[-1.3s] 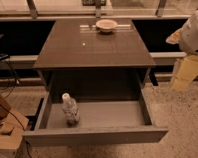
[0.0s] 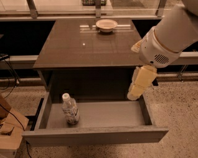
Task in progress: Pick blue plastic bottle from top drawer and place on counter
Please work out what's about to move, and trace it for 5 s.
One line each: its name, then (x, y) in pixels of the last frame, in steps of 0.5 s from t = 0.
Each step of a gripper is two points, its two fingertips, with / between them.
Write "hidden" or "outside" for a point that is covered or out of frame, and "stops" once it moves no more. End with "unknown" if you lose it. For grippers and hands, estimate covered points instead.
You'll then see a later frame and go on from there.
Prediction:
robot gripper with yellow fingers: (131, 98)/(132, 49) (124, 97)/(127, 49) (101, 95)/(109, 50) (79, 96)/(91, 53) (73, 102)/(86, 61) (67, 108)/(81, 69) (57, 114)/(71, 77) (51, 120)/(66, 84) (53, 123)/(68, 88) (56, 113)/(66, 89) (59, 103)/(65, 89)

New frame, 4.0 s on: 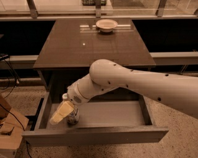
clear plastic bottle with blue label: (71, 110) (71, 109) (72, 109) (75, 106) (84, 89) (100, 59) (106, 34) (95, 26) (84, 28) (78, 32) (76, 35)
robot gripper with yellow fingers: (53, 123)/(68, 88) (56, 113)/(66, 89) (59, 103)/(65, 89) (62, 93)/(64, 87) (69, 77)/(71, 71) (85, 45)/(88, 37) (90, 19)/(93, 11) (78, 14)/(81, 6) (67, 16)/(70, 7) (63, 20)/(66, 12) (60, 26)/(66, 12)

